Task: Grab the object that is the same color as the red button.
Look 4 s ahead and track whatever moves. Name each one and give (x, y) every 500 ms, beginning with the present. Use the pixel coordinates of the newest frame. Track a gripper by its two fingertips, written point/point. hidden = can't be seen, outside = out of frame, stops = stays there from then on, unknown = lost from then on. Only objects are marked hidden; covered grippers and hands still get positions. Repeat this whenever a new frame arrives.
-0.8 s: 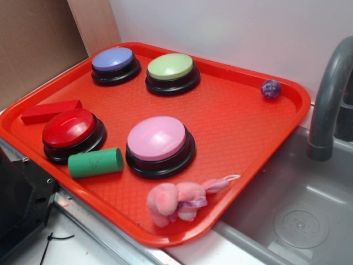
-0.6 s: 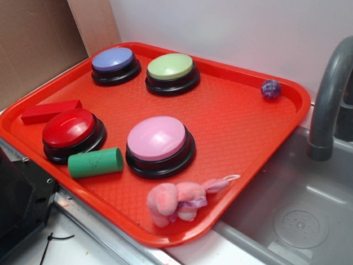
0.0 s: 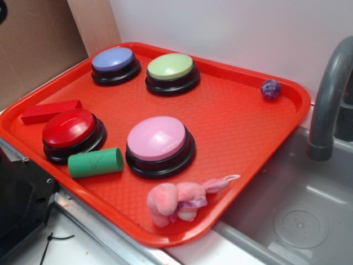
red rectangular block: (51, 112) (51, 112) (51, 112) (51, 112) (51, 112) (52, 111) (52, 102) hidden hidden
robot's right gripper: outside/(2, 14) (3, 38)/(1, 58) (25, 66)/(18, 93) (37, 86)/(27, 113) (47, 103)/(37, 128) (50, 104)/(42, 123) (49, 104)/(42, 120) (40, 58)/(46, 67) outside

